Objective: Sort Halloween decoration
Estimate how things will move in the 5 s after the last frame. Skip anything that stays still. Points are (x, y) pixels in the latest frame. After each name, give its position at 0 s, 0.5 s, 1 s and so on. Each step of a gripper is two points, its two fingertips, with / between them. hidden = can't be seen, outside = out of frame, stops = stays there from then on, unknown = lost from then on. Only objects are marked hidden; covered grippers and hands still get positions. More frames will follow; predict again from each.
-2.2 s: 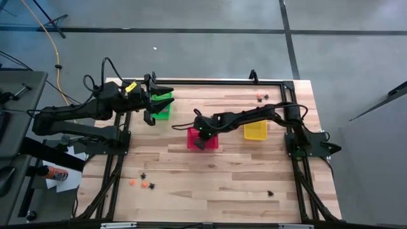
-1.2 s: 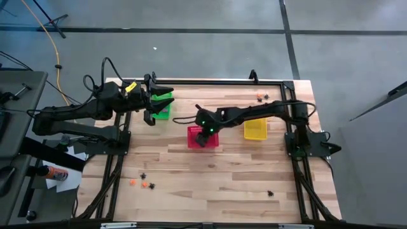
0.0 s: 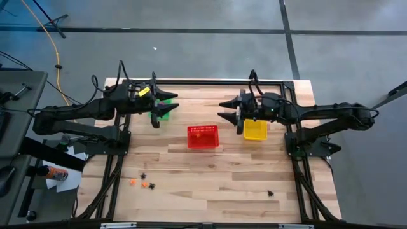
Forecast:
orange toy spider: (132, 182) (132, 182) (132, 182) (132, 182) hidden hidden hidden hidden hidden (192, 108) (197, 107)
robot's left gripper: (178, 96)/(179, 104) (180, 97)/(182, 105) (181, 98)/(182, 106) (160, 148)/(160, 153) (130, 177)/(133, 183) (130, 180)/(133, 186) (131, 179)/(133, 182) (139, 181)/(139, 181) (173, 137)/(173, 137) (193, 109)/(193, 109) (198, 107)/(198, 107)

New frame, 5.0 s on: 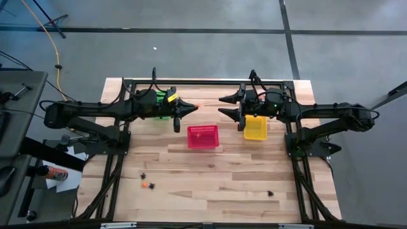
orange toy spider: (198, 107) (198, 107) (202, 112) hidden hidden hidden (204, 141) stops
robot's left gripper: (198, 107)/(198, 107) (198, 107)/(198, 107) (201, 114)/(201, 114) (205, 132)/(205, 132) (203, 139)/(203, 139) (202, 138)/(202, 139) (201, 124)/(203, 130) (189, 95)/(190, 103) (189, 104)/(189, 112) stops

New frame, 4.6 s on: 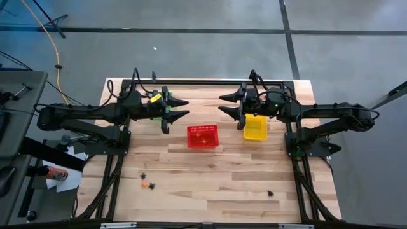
robot's left gripper: (189, 103)/(189, 111) (189, 103)/(189, 111) (189, 103)/(189, 110) (186, 93)/(188, 100) (185, 93)/(188, 99) (185, 93)/(188, 99) (185, 93)/(188, 99) (185, 92)/(187, 99) (179, 87)/(182, 94) (183, 102)/(185, 109) (187, 106)/(187, 114)
robot's right gripper: (219, 106)/(219, 97) (218, 108)/(219, 99) (226, 95)/(232, 91) (252, 85)/(259, 87) (255, 91)/(262, 92) (256, 94)/(263, 95) (257, 95)/(261, 96) (259, 96)/(259, 96) (247, 80)/(247, 80) (218, 88)/(218, 88) (215, 109)/(215, 109)

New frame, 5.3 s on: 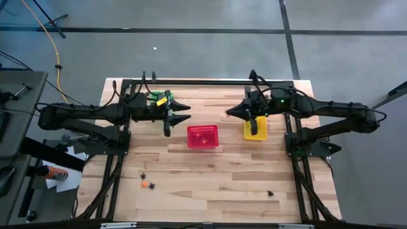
orange toy spider: (227, 114) (232, 116) (231, 116) (231, 114) hidden hidden hidden hidden hidden (208, 137) (208, 137)
robot's left gripper: (191, 108)/(191, 116) (192, 108)/(192, 115) (191, 107)/(192, 114) (191, 107)/(192, 114) (189, 101)/(189, 109) (185, 96)/(186, 104) stops
robot's right gripper: (226, 112)/(226, 112) (231, 115)/(231, 115) (230, 112)/(230, 112) (230, 112)/(230, 112) (224, 113)/(224, 113) (201, 124)/(201, 124) (206, 135)/(206, 135) (206, 134)/(207, 134) (200, 132)/(205, 130) (217, 120)/(220, 115) (229, 119)/(230, 113)

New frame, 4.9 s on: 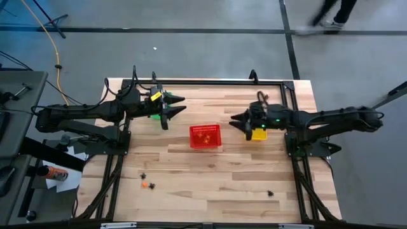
robot's left gripper: (185, 99)/(186, 106) (186, 104)/(186, 111) (186, 104)/(186, 111) (186, 106)/(186, 113) (179, 141)/(178, 146) (139, 194)/(134, 202) (144, 183)/(140, 190) (144, 180)/(140, 187) (146, 180)/(142, 187) (148, 181)/(148, 181) (149, 176)/(149, 177)
robot's right gripper: (229, 122)/(231, 118) (230, 115)/(230, 107) (230, 117)/(230, 108) (230, 117)/(230, 108) (230, 116)/(230, 108) (229, 119)/(229, 111) stops

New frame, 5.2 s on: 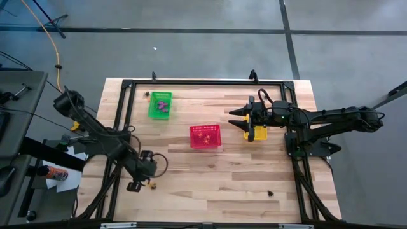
orange toy spider: (149, 184) (149, 184) (149, 184) hidden hidden hidden hidden hidden (182, 136) (202, 109) (205, 108)
robot's left gripper: (150, 177)/(149, 180) (153, 177)/(150, 184) (153, 177)/(150, 183) (153, 178)/(150, 184) (153, 179)/(149, 185) (152, 179)/(149, 185) (151, 179)/(150, 181) (152, 174)/(152, 174) (187, 128)/(187, 128) (204, 108)/(204, 108) (205, 108)/(205, 108)

